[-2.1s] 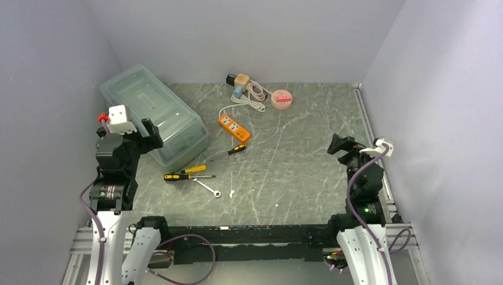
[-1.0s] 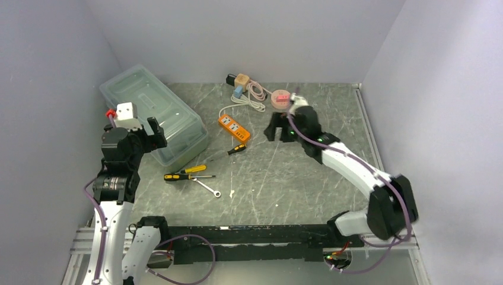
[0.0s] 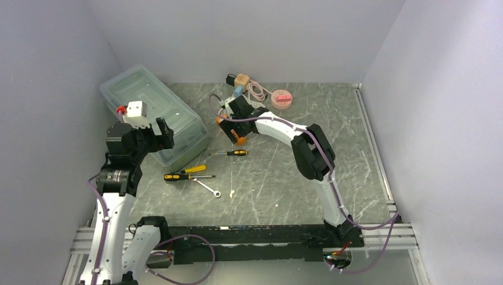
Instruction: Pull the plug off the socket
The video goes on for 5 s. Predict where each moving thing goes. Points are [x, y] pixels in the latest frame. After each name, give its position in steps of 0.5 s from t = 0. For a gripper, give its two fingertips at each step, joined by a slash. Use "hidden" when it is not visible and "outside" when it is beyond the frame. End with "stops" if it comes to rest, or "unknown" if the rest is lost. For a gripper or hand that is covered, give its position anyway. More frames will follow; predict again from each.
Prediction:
orange power strip: [232, 130] [236, 130] [258, 141] [289, 159] [266, 191] [242, 194] stops
beige cube socket: [242, 82] [242, 82] [248, 88] [256, 97] [261, 113] [255, 118] stops
black adapter plug: [231, 80] [231, 80] [237, 89] [245, 103] [248, 115] [242, 118] [242, 118] [242, 118] hidden hidden hidden
blue plug: [238, 91] [238, 91] [247, 98] [261, 108] [262, 124] [253, 130] [253, 130] [253, 130] hidden hidden hidden
white coiled cable: [248, 103] [248, 103] [258, 107] [274, 112] [274, 133] [265, 141] stops
pink round socket: [281, 98] [281, 98] [285, 94] [291, 88] [294, 94] [295, 105] stops
pink coiled cable: [257, 91] [257, 91] [263, 93] [272, 97] [280, 116] [275, 124] stops
robot's left gripper: [148, 132]/[172, 130] [150, 133]/[174, 131] [150, 133]/[174, 131] [150, 133]/[174, 131] [152, 135]/[176, 133] [157, 135]/[181, 134] [202, 135]/[222, 144] [235, 133]/[253, 142] [242, 133]/[260, 138] [240, 133]/[257, 138] [238, 138]/[256, 143]
robot's right gripper: [232, 140]/[246, 130] [236, 139]/[243, 133] [267, 142]/[276, 138] [285, 168]/[297, 168] [262, 202]/[274, 201] [233, 204]/[257, 199] [253, 166]/[277, 163] [263, 134]/[284, 131] [261, 123]/[279, 120] [263, 140]/[281, 138] [265, 142]/[277, 140]

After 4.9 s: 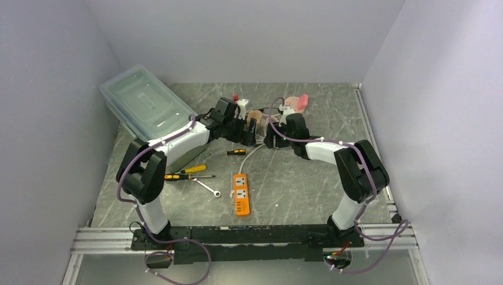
orange power strip: [241, 194] [241, 194] [240, 194] [240, 194] [240, 194] [240, 194] [240, 194] [235, 201] [226, 212] [219, 220] [220, 220]
beige cube socket: [255, 118] [255, 118] [255, 121] [254, 122] [252, 121] [250, 121] [252, 121] [256, 129] [260, 143] [261, 154] [260, 154]
white coiled cable: [264, 142] [264, 142] [259, 147] [260, 148] [260, 147] [261, 146] [261, 146] [260, 155] [260, 171] [260, 181] [261, 180]
pink round socket: [296, 106] [296, 106] [295, 109] [296, 109] [295, 109] [294, 109] [295, 109] [300, 118] [307, 135] [312, 146] [310, 145]
pink coiled cable: [274, 124] [274, 124] [273, 127] [273, 127] hidden hidden hidden hidden hidden [283, 171] [282, 170]
robot's right gripper: [264, 141]/[277, 139] [264, 142]/[276, 140] [260, 151]/[268, 149] [260, 145]/[275, 142] [263, 138]/[274, 135] [261, 131]/[268, 128] [262, 131]/[265, 129] [272, 147]/[273, 147] [270, 172]/[285, 170] [257, 156]/[275, 147] [250, 155]/[268, 145]

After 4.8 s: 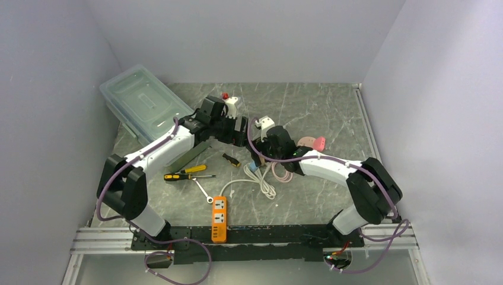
beige cube socket: [260, 154] [259, 154] [259, 154] [267, 155] [275, 155] [278, 156] [276, 157] [275, 158] [274, 158] [272, 156] [270, 155]
black adapter plug: [251, 146] [249, 145] [249, 146] [257, 147] [265, 148] [267, 149] [265, 151] [263, 153] [262, 152] [260, 150] [258, 149]
blue plug: [254, 166] [255, 165] [255, 167] [260, 168] [266, 169] [268, 170] [266, 172] [265, 173] [264, 173] [262, 170] [261, 170]
white coiled cable: [260, 181] [263, 179] [263, 179] [267, 181] [271, 183] [272, 184] [272, 186] [271, 187] [270, 187] [268, 185] [267, 184]
pink coiled cable: [282, 171] [282, 167] [283, 167] [287, 170] [291, 173] [292, 175] [291, 176] [290, 177] [289, 177] [286, 175] [285, 174]
robot's left gripper: [233, 138]/[251, 143] [227, 138]/[245, 142] [227, 138]/[246, 143] [236, 139]/[252, 142] [253, 149]/[265, 151] [256, 155]/[267, 155] [259, 154]/[266, 155] [262, 159]/[267, 158] [261, 158]/[266, 158] [260, 155]/[264, 155] [258, 154]/[262, 154]
robot's right gripper: [252, 156]/[269, 146] [249, 153]/[267, 144] [252, 155]/[267, 146] [265, 158]/[282, 150] [271, 157]/[288, 150] [267, 159]/[284, 151] [265, 161]/[282, 153] [264, 161]/[281, 153] [264, 161]/[280, 153] [262, 158]/[278, 151] [261, 158]/[277, 150]

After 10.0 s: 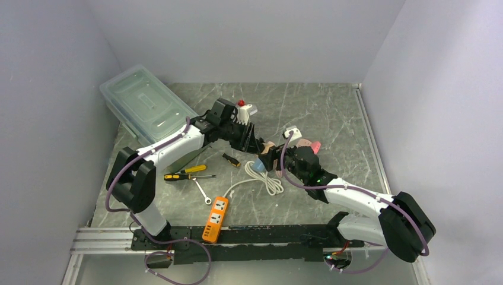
beige cube socket: [268, 150] [267, 152] [267, 151] [266, 151] [265, 152] [267, 152] [272, 153] [276, 151] [276, 152] [278, 151] [282, 148]
black adapter plug: [258, 145] [256, 147] [256, 146] [255, 147] [254, 146] [250, 142] [249, 122] [238, 124] [240, 129] [243, 130] [245, 130]
blue plug: [259, 165] [258, 168] [258, 166] [257, 167] [257, 168] [260, 166] [264, 168] [267, 165] [267, 166] [269, 164] [272, 161]
white coiled cable: [264, 179] [264, 180] [263, 179] [263, 180] [264, 180] [266, 180] [269, 180] [272, 179] [272, 179] [272, 178] [273, 175]
pink round socket: [307, 148] [304, 148] [304, 148] [303, 148] [303, 148] [308, 148] [311, 148] [315, 147] [315, 147] [317, 147] [320, 147]
robot's left gripper: [255, 151]/[260, 152] [252, 153]/[257, 154] [253, 151]/[258, 152] [252, 151]/[257, 153] [250, 153]/[255, 154] [247, 147]/[253, 148] [247, 127]/[253, 129] [235, 128]/[242, 129] [235, 138]/[242, 140] [231, 138]/[245, 141] [236, 125]/[252, 133]
robot's right gripper: [261, 155]/[275, 149] [258, 158]/[271, 150] [259, 155]/[274, 149] [258, 157]/[272, 150] [257, 159]/[270, 151] [262, 156]/[277, 150] [266, 158]/[281, 152] [271, 155]/[286, 150] [270, 156]/[286, 151] [270, 156]/[286, 151] [276, 151]/[291, 148]

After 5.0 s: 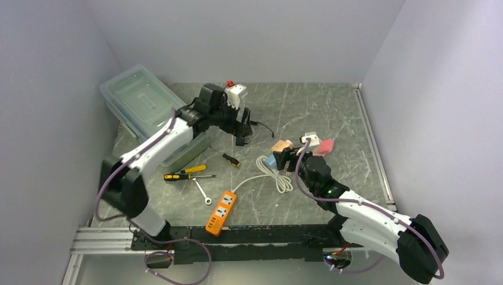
robot's left gripper: [237, 125]/[253, 133] [258, 158]/[269, 165] [260, 162]/[271, 167] [267, 167]/[275, 170] [269, 167]/[275, 169] [269, 165]/[274, 168] stops

